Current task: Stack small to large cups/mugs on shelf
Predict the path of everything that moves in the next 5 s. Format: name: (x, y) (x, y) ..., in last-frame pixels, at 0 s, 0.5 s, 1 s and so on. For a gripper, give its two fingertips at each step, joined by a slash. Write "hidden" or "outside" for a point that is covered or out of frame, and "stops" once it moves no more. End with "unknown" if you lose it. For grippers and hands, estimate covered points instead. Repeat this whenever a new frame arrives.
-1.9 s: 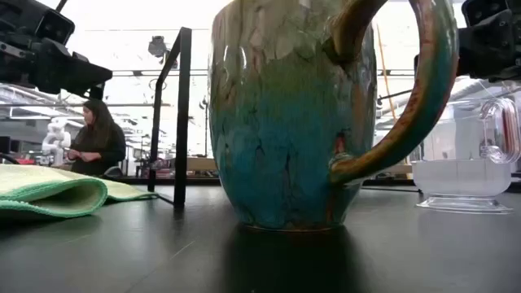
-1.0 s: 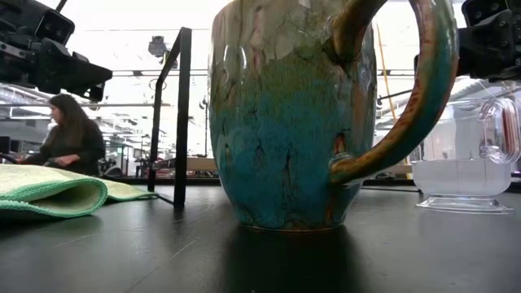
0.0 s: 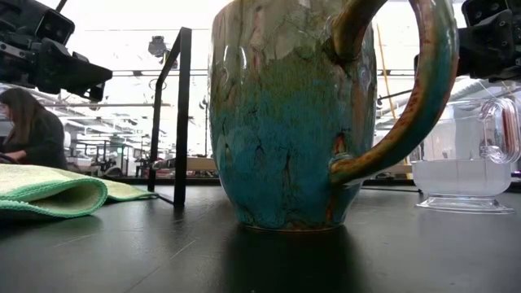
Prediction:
left gripper: (112, 72)/(111, 77) (112, 72)/(111, 77) (112, 72)/(111, 77) (112, 71)/(111, 75) (113, 66)/(112, 70) (112, 60)/(111, 65) (112, 44)/(111, 49) (112, 41)/(112, 46) (113, 42)/(112, 47) (118, 46)/(117, 51) (121, 49)/(120, 53)
right gripper: (415, 58)/(415, 63) (415, 58)/(415, 63) (415, 58)/(415, 63) (415, 58)/(415, 63) (415, 58)/(415, 63) (415, 57)/(415, 62) (418, 34)/(418, 40) (396, 12)/(396, 16) (367, 0)/(367, 1) outside outside

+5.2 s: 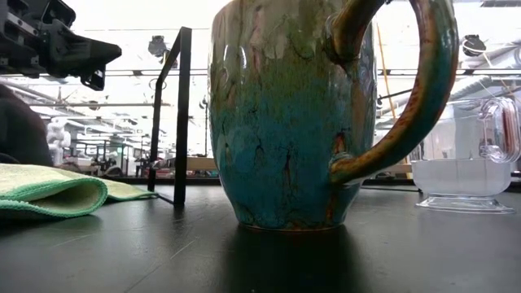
teal and green glazed ceramic mug: (311, 107) (311, 107) (311, 107) (311, 107) (311, 107) (310, 107) (308, 108) (321, 108) (323, 96) (302, 52) (289, 14)
left gripper: (121, 49)/(121, 54) (121, 49)/(121, 54) (121, 49)/(121, 54) (121, 55)/(120, 60) (121, 59)/(120, 64) (120, 66)/(118, 71) (119, 69)/(117, 74) (119, 71)/(117, 76) (117, 77)/(116, 81) stops
right gripper: outside outside outside outside (332, 8)/(346, 28) (331, 15)/(344, 33) (331, 21)/(340, 34) (335, 27)/(341, 36) (338, 31)/(344, 38) outside outside

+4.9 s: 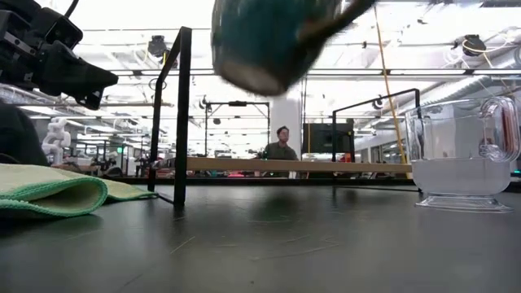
teal and green glazed ceramic mug: (285, 18) (303, 0) (335, 2) (323, 31) (293, 61) (278, 80) (263, 95) (253, 96) (246, 97) (245, 103) (239, 108)
right gripper: outside outside outside (354, 11)/(359, 13) (323, 35)/(327, 41) (296, 55)/(301, 59) (273, 70)/(277, 73) (263, 71)/(268, 74) (258, 71)/(263, 74) (255, 76)/(260, 79) (249, 80)/(258, 83)

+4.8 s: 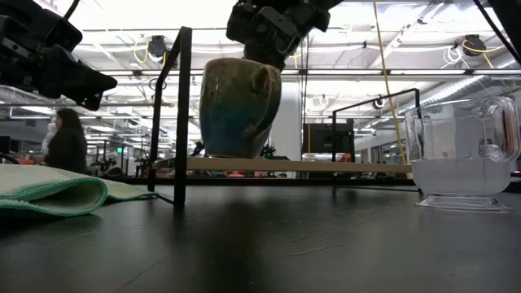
left gripper: (116, 81)/(116, 85) (116, 81)/(116, 85) (116, 81)/(115, 85) (116, 81)/(115, 85) (117, 81)/(116, 85) (118, 80)/(117, 85) (119, 77)/(118, 82) (120, 73)/(119, 78) (120, 73)/(119, 78) (118, 60)/(117, 65) (117, 35)/(117, 40)
right gripper: (251, 81)/(256, 84) (247, 78)/(260, 83) (237, 70)/(254, 77) (234, 47)/(248, 55) (283, 18)/(288, 22) (330, 3)/(331, 4) (362, 9)/(363, 11) (392, 21)/(392, 25) (393, 25)/(393, 29) stops

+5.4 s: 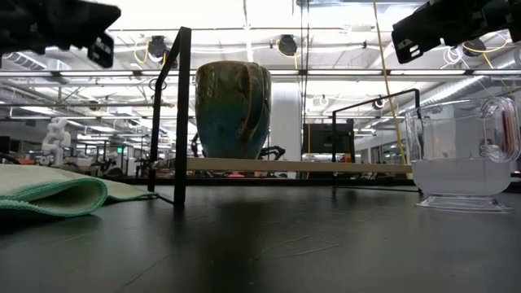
left gripper: (120, 10)/(119, 15) (148, 3)/(147, 4) (161, 0)/(160, 0) (173, 0)/(172, 0) (208, 0)/(207, 0) (236, 0)/(235, 0) outside outside outside (301, 0)/(300, 0) outside
right gripper: (393, 25)/(393, 29) (393, 25)/(393, 29) (393, 25)/(393, 29) (393, 22)/(393, 26) (392, 18)/(392, 23) (391, 20)/(392, 24) (390, 24)/(391, 28) (390, 23)/(391, 27) (389, 19)/(391, 23) (388, 15)/(390, 20) (389, 13)/(391, 18)

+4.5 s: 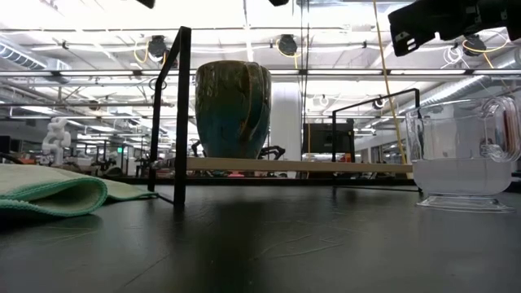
left gripper: (301, 0)/(300, 0) outside outside (158, 4)/(157, 6) (148, 9)/(147, 15) (147, 14)/(147, 20) (145, 25)/(144, 31) (134, 34)/(133, 40) (123, 44)/(123, 49) stops
right gripper: (388, 15)/(390, 20) (389, 13)/(391, 18) (390, 11)/(392, 17) (391, 12)/(392, 18) (392, 13)/(392, 19) (394, 8)/(395, 13) (400, 0)/(401, 3) (404, 0)/(405, 2) (408, 0)/(409, 0) outside (427, 0)/(429, 0)

